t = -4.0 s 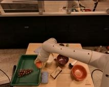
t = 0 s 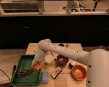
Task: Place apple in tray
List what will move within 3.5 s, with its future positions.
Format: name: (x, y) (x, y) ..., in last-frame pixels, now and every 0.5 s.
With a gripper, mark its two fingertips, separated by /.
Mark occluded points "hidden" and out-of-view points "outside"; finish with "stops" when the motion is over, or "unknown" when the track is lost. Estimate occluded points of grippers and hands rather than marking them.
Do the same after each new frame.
red apple: (36, 67) (34, 68) (32, 69) (31, 69) (31, 70) (32, 70) (33, 72) (34, 74)
robot's right gripper: (36, 68)/(35, 68) (34, 69)/(33, 69) (31, 71)/(30, 71) (30, 71)/(29, 71) (30, 71)/(29, 71) (33, 72)/(27, 72) (37, 71)/(24, 71) (37, 71)/(23, 71)

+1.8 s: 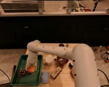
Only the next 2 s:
red apple: (31, 69) (32, 70) (33, 72) (34, 73) (35, 74)
robot's right gripper: (30, 71)/(29, 71) (32, 71)/(29, 71) (36, 71)/(25, 72) (37, 71)/(23, 71) (37, 71)/(23, 71)

